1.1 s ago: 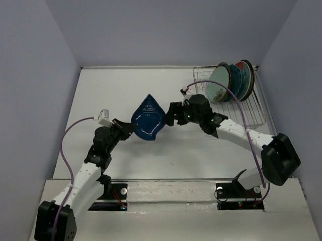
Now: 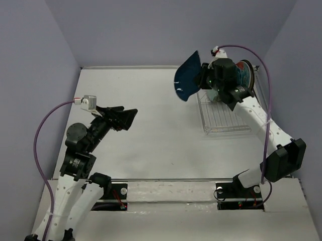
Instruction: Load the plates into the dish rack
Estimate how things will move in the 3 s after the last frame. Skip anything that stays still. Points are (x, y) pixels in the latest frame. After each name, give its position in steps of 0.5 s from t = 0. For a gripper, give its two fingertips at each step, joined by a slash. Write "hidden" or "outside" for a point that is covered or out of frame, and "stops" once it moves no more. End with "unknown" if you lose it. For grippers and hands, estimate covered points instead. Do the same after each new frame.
dark blue leaf-shaped plate: (188, 77) (210, 70) (209, 81) (204, 86) stops
robot's left gripper: (124, 107)/(137, 109) (120, 117)/(135, 120) (120, 117)/(135, 120) (120, 117)/(135, 120) (120, 117)/(135, 120) (117, 116)/(133, 118) (111, 114)/(127, 118)
robot's right gripper: (193, 79)/(196, 79) (219, 68)/(222, 67) (216, 77)/(219, 76) (209, 83)/(212, 82) (202, 83)/(215, 81) (205, 75)/(222, 76) (206, 126)/(215, 117)

